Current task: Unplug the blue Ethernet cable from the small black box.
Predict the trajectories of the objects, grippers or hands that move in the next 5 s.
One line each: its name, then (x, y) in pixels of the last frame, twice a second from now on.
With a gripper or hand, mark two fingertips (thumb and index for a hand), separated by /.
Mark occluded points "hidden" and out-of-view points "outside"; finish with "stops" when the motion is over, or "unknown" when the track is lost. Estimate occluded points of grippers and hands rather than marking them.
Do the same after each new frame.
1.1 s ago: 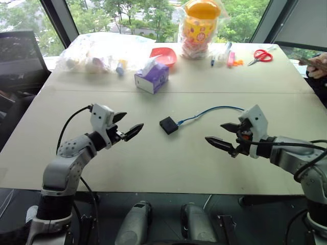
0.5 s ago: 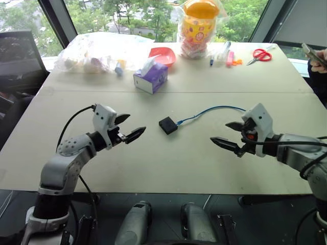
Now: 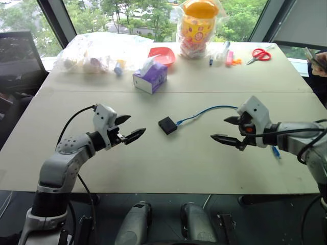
small black box: (168, 126) (165, 126) (163, 125) (162, 115) (161, 106) (158, 109) (156, 116) (157, 117) (158, 119) (159, 125) (157, 130)
blue Ethernet cable: (235, 116) (231, 116) (230, 115) (230, 115) (232, 116) (231, 119) (230, 122) (231, 122) (231, 123) (232, 126) (233, 127)
left gripper: (131, 116)/(146, 129) (131, 115)/(146, 129) (126, 117)/(142, 130) (132, 111)/(147, 122) (141, 106)/(153, 114) (151, 106)/(157, 112) (158, 111)/(160, 116) (158, 112)/(160, 118) (159, 114)/(161, 120) (160, 120)/(161, 126) (159, 125)/(160, 131)
right gripper: (224, 120)/(211, 136) (191, 114)/(189, 133) (177, 118)/(176, 132) (174, 112)/(174, 119) (174, 105)/(174, 109) (171, 106)/(170, 113) (169, 106)/(167, 124) (168, 114)/(166, 127) (169, 120)/(166, 131) (171, 127)/(167, 134) (172, 132)/(169, 139)
human hand: (314, 57)/(312, 66) (312, 55)/(308, 64) (309, 54)/(306, 63) (307, 54)/(303, 63) (307, 54)/(303, 63) (307, 55)/(303, 64) (307, 56)/(304, 66) (309, 55)/(305, 66) stops

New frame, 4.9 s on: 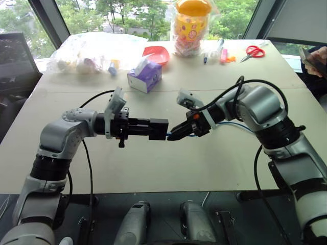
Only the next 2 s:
small black box: (158, 130) (152, 134) (154, 126) (170, 120) (166, 120)
blue Ethernet cable: (232, 127) (237, 127) (252, 120) (266, 118) (265, 119)
left gripper: (160, 124)/(161, 131) (154, 128)/(155, 135) (157, 121)/(158, 127) (171, 116)/(174, 122) (159, 118)/(168, 130)
right gripper: (170, 132)/(167, 139) (178, 133)/(176, 140) (194, 118)/(193, 121) (198, 108)/(195, 111) (217, 111)/(200, 126)
human hand: (311, 54)/(306, 66) (310, 55)/(305, 67) (310, 56)/(305, 68) (309, 53)/(303, 65) (302, 57)/(298, 68)

